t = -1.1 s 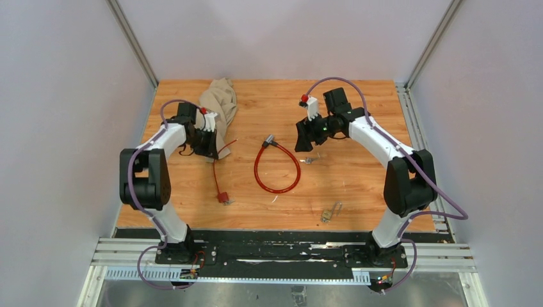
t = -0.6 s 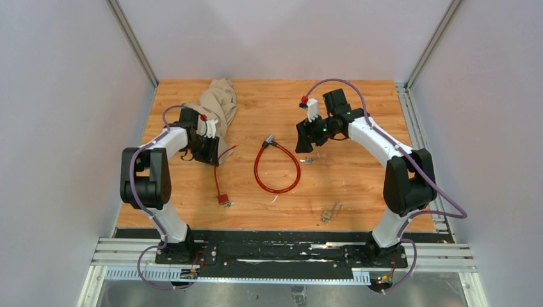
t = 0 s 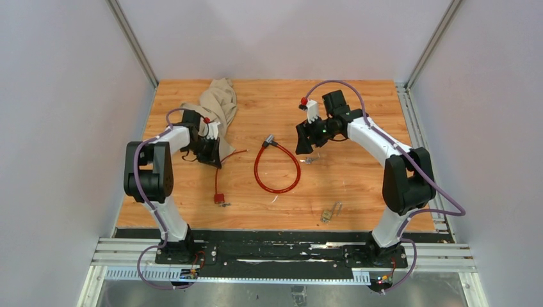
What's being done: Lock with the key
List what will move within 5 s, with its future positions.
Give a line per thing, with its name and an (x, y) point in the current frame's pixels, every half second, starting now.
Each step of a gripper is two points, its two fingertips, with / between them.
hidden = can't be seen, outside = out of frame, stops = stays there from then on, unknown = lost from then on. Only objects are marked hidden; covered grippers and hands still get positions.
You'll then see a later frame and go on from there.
red padlock with thin cable: (222, 176) (226, 175) (229, 173) (233, 171) (236, 170) (240, 168) (243, 166) (247, 164) (250, 163) (254, 161) (257, 159)
left gripper: (216, 167)/(221, 167) (219, 166)/(224, 166) (222, 165)/(227, 165) (225, 164)/(231, 164) (229, 163)/(234, 162) (232, 163)/(237, 161) (235, 162)/(241, 160) (239, 161)/(244, 159) (242, 160)/(248, 158) (245, 159)/(251, 157) (249, 158)/(254, 156)
right gripper: (297, 153)/(311, 153) (297, 152)/(311, 151) (297, 150)/(310, 150) (297, 149)/(309, 149) (297, 147)/(309, 147) (297, 146)/(308, 146) (296, 144)/(307, 145) (296, 143)/(307, 143) (296, 141)/(306, 142) stops

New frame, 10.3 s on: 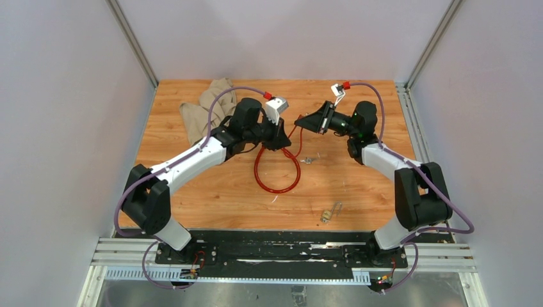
red padlock with thin cable: (294, 141) (293, 142) (292, 143) (291, 144) (290, 145) (289, 146) (288, 147) (287, 148) (286, 149) stops
left gripper: (284, 148)/(290, 143) (284, 150)/(290, 144) (284, 151)/(290, 145) (284, 152)/(289, 146) (284, 153)/(289, 147) (284, 154)/(289, 148) (284, 156)/(289, 149) (284, 157)/(289, 150) stops
right gripper: (295, 122)/(298, 126) (296, 124)/(299, 127) (298, 126)/(300, 129) (299, 128)/(302, 131) (300, 130)/(303, 132) (301, 132)/(305, 134) (302, 134)/(306, 136) (304, 135)/(307, 138) (305, 137)/(309, 139) (306, 139)/(310, 141) (307, 141)/(311, 143)

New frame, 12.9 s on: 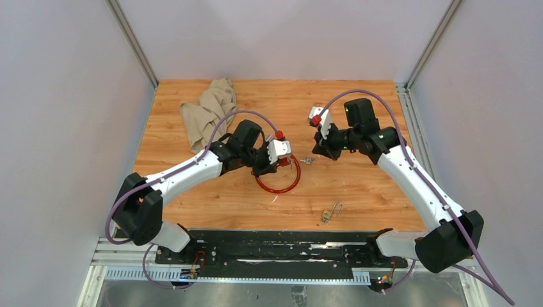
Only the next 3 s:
right gripper: (312, 151)/(316, 153) (310, 154)/(314, 157) (307, 157)/(311, 161) (305, 160)/(308, 165) (303, 164)/(305, 169) (300, 167)/(302, 173) (298, 170)/(299, 176)

